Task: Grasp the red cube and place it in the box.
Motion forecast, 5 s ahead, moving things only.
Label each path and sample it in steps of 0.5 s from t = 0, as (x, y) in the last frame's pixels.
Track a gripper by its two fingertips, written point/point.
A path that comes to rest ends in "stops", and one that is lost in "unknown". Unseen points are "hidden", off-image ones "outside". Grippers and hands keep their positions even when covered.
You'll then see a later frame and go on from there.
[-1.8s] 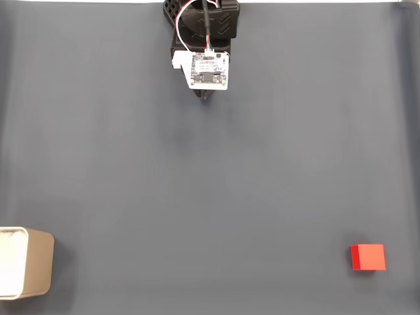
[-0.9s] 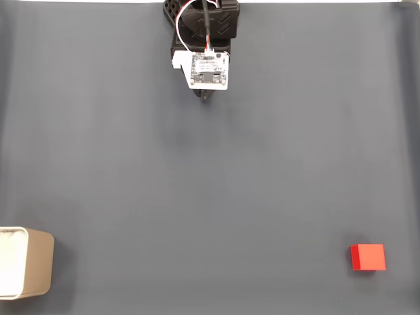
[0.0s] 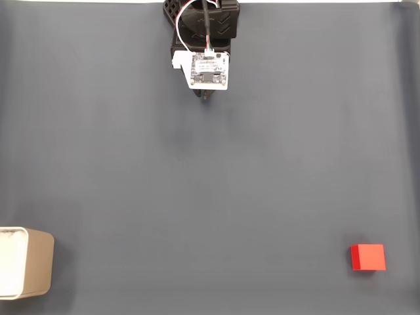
black robot gripper: (199, 97)/(205, 99) (199, 97)/(205, 99) (200, 97)/(205, 99) (200, 97)/(205, 98) (201, 107)/(207, 108) (201, 120)/(208, 121) (199, 129)/(206, 130) (212, 139)/(220, 140) (246, 149)/(254, 148) (285, 158)/(293, 156) (315, 168)/(322, 165)

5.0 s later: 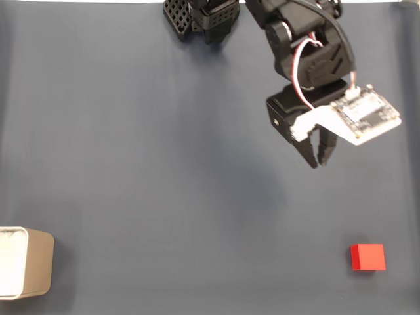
black robot gripper: (315, 168)/(322, 165) (335, 190)/(342, 187) (340, 204)/(350, 201) (343, 214)/(358, 209) (350, 228)/(370, 222) (354, 243)/(380, 234) (344, 249)/(381, 238) (338, 258)/(389, 240) (343, 265)/(395, 244) (345, 267)/(397, 246) (351, 267)/(401, 245)

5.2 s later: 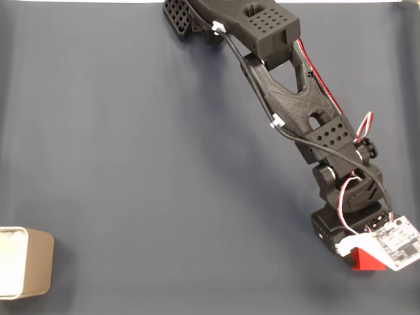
red cube: (368, 257) (374, 256) (379, 252) (379, 251) (379, 251) (378, 251) (371, 242) (341, 236) (288, 242) (205, 248) (130, 250)
black robot gripper: (354, 267)/(403, 244) (361, 266)/(405, 242) (366, 264)/(403, 242) (366, 262)/(397, 242) (365, 261)/(393, 241) (363, 258)/(391, 239) (355, 248)/(384, 230) (322, 241)/(357, 227) (267, 244)/(305, 235) (186, 248)/(226, 248) (112, 246)/(153, 257)

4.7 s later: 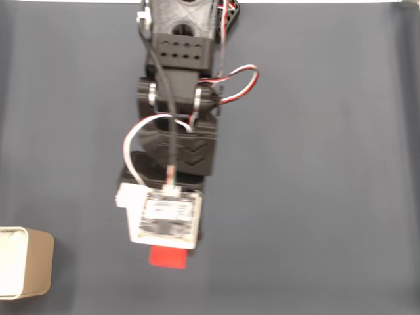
red cube: (169, 251) (104, 249) (43, 248) (10, 248) (0, 249) (0, 256) (0, 260) (0, 258) (5, 256) (12, 256) (12, 256)
black robot gripper: (151, 249)/(192, 254) (86, 244)/(127, 259) (26, 239)/(66, 264) (0, 240)/(25, 267) (0, 240)/(5, 268) (0, 245)/(7, 272) (0, 248)/(10, 274) (0, 247)/(6, 273) (0, 245)/(16, 279) (0, 245)/(31, 289) (0, 245)/(29, 292)

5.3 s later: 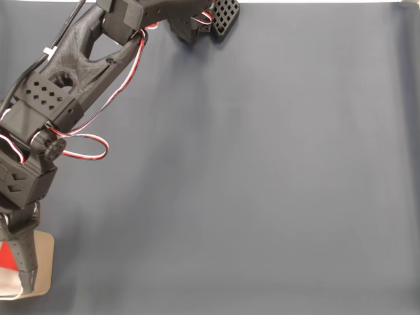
black robot gripper: (0, 245)/(28, 293) (0, 239)/(5, 264) (31, 256)/(35, 271) (70, 278)/(79, 285) (154, 256)/(163, 259) (192, 208)/(201, 210) (197, 167)/(205, 168) (198, 141)/(206, 142) (198, 129)/(205, 130) (198, 115)/(204, 116) (197, 100)/(203, 102)

